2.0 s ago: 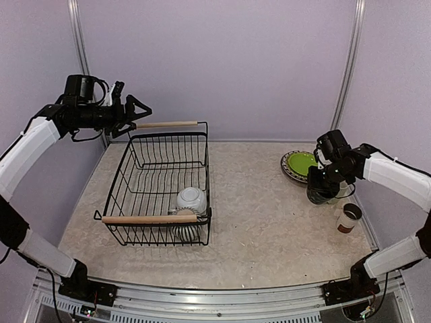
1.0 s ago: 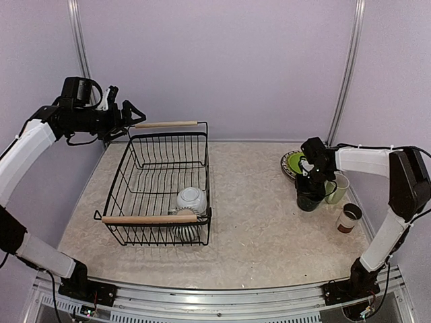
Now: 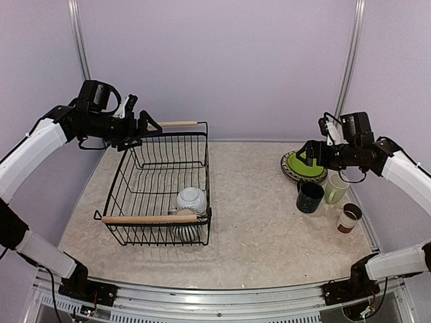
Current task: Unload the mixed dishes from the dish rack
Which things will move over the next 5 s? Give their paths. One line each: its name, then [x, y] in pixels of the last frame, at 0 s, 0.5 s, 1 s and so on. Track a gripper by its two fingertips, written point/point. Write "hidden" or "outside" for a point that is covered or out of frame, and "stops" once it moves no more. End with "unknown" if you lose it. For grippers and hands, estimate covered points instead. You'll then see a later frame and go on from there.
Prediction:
white bowl: [191, 201] [191, 201] [191, 201] [191, 201] [189, 201] [178, 197] [175, 193] [173, 189] [175, 187] [179, 187] [183, 187]
robot's left gripper: [142, 142]/[161, 131] [147, 158]/[171, 148] [163, 189]/[189, 184] [170, 191]/[195, 188] [173, 196]/[198, 195] [162, 193]/[183, 190] [155, 194]/[178, 189] [161, 196]/[177, 192] [158, 195]/[175, 190] [165, 190]/[184, 177] [167, 199]/[184, 182]
robot's right gripper: [297, 155]/[318, 159] [300, 170]/[320, 172] [305, 169]/[325, 172] [306, 172]/[326, 177] [305, 172]/[326, 179] [303, 174]/[324, 180] [301, 174]/[322, 180] [300, 173]/[321, 179] [297, 172]/[318, 178] [299, 167]/[318, 175] [300, 168]/[319, 176]

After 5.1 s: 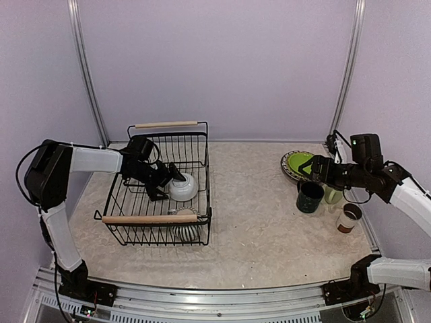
white bowl: [183, 187] [185, 187] [188, 186] [190, 185] [190, 185] [191, 183] [193, 178] [193, 173] [192, 174] [192, 173] [193, 168]
robot's left gripper: [168, 197]/[184, 180] [169, 195]/[185, 178] [173, 189]/[183, 178] [176, 182]/[183, 175] [172, 188]/[188, 170] [175, 191]/[190, 173] [181, 185]/[191, 168] [180, 179]/[190, 159] [181, 183]/[193, 163] [182, 181]/[194, 163] [184, 175]/[192, 163]

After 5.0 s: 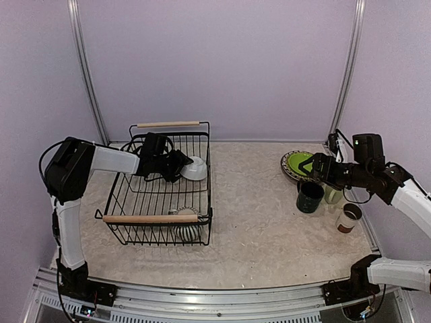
white bowl: [193, 168] [193, 167] [185, 158] [182, 140] [189, 125] [201, 123] [207, 124] [209, 121] [229, 131] [273, 176] [305, 222]
robot's left gripper: [184, 175]/[192, 163] [183, 173]/[191, 162] [174, 161]/[183, 150] [169, 145]/[174, 133] [176, 129]/[176, 113] [193, 130]/[191, 114] [199, 131]/[195, 116] [202, 129]/[197, 114] [203, 151]/[201, 128] [179, 142]/[187, 123] [168, 154]/[181, 138]
robot's right gripper: [300, 166]/[318, 175] [300, 166]/[318, 175] [292, 165]/[311, 174] [264, 162]/[283, 169] [223, 136]/[237, 146] [215, 117]/[217, 130] [215, 115]/[213, 124] [216, 117]/[214, 120] [226, 117]/[226, 117] [258, 154]/[258, 155] [287, 223]/[287, 223]

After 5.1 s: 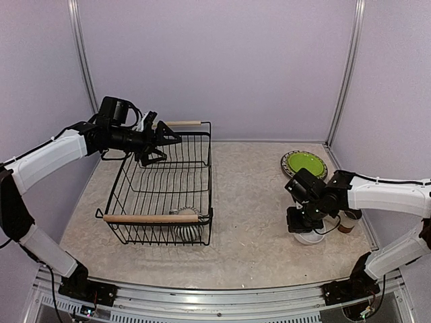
white bowl: [309, 230] [318, 234] stops
striped mug: [187, 224] [187, 224] [187, 224] [187, 224] [187, 224] [188, 224] [188, 222] [181, 212] [176, 179] [182, 160] [189, 157]
robot's left gripper: [167, 156]/[181, 140] [168, 174]/[185, 164] [162, 198]/[179, 189] [155, 214]/[175, 198] [167, 221]/[183, 206] [173, 222]/[182, 212] [177, 218]/[180, 214] [169, 202]/[172, 199] [169, 163]/[172, 159] [177, 141]/[179, 138] [188, 138]/[189, 134]
robot's right gripper: [292, 228]/[293, 228] [302, 231]/[305, 232] [296, 224]/[313, 226] [292, 200]/[312, 202] [294, 197]/[313, 199] [295, 196]/[314, 198] [295, 191]/[314, 194] [289, 187]/[309, 190] [262, 172]/[286, 175] [223, 156]/[239, 159] [198, 147]/[202, 150]

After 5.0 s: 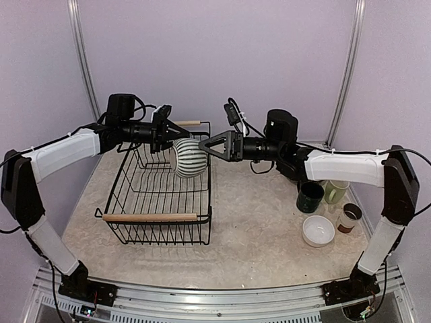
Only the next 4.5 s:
striped mug: [189, 157] [192, 154] [200, 150] [231, 153] [286, 170] [285, 197] [285, 205] stops
robot's left gripper: [188, 138]/[188, 134] [195, 135]/[196, 131] [196, 134]/[198, 125] [171, 132]/[182, 113] [140, 123]/[156, 106] [144, 128]/[161, 111] [145, 128]/[161, 111] [144, 129]/[161, 112] [121, 116]/[138, 100] [78, 104]/[93, 85]
robot's right gripper: [199, 146]/[204, 149] [192, 145]/[190, 148] [189, 146]/[189, 147] [216, 143]/[216, 144] [265, 168]/[267, 167] [269, 201]/[271, 200] [270, 212]/[272, 212] [266, 210]/[278, 207] [277, 148]/[304, 146] [328, 111]/[350, 113]

